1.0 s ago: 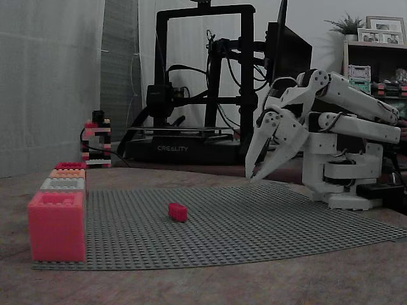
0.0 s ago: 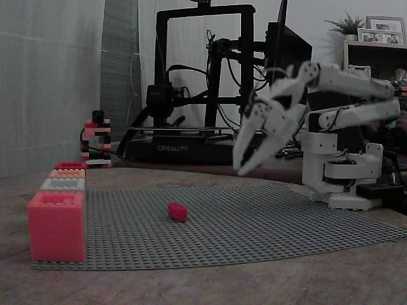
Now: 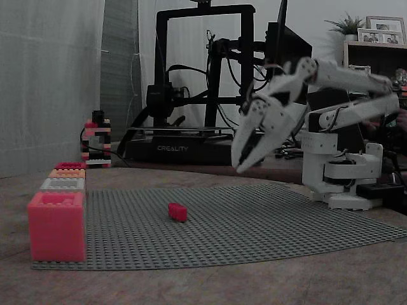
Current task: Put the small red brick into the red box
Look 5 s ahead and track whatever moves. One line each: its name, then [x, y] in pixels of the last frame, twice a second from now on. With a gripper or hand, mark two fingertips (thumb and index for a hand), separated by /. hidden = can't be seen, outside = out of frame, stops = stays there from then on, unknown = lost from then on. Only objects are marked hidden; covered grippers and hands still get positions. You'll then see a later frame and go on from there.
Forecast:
small red brick: [177, 212] [177, 212] [177, 212] [177, 212] [172, 208] [113, 151] [85, 130] [82, 148] hidden hidden hidden
human hand: outside [389, 100]/[386, 107] [384, 98]/[380, 105] [382, 98]/[378, 104] [381, 98]/[377, 104] [379, 98]/[375, 104] [373, 98]/[369, 104] [371, 98]/[368, 105] [371, 99]/[368, 105] [383, 102]/[379, 108] [403, 107]/[399, 113]
gripper: [236, 169]/[235, 169] [208, 181]/[189, 178] [190, 204]/[170, 204] [184, 213]/[166, 213] [183, 220]/[179, 220] [117, 162]/[112, 159] [83, 137]/[80, 134] [81, 155]/[78, 152] [72, 155]/[68, 149] [75, 150]/[75, 150] [186, 146]/[186, 146]

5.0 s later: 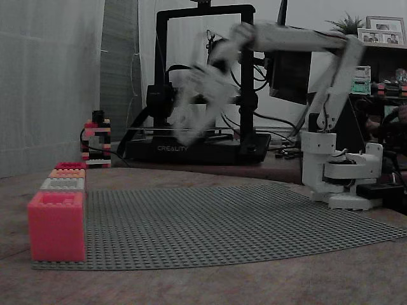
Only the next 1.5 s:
gripper: [186, 146]/[186, 146] [253, 184]/[253, 184] [251, 181]/[251, 181] [251, 181]/[251, 181]

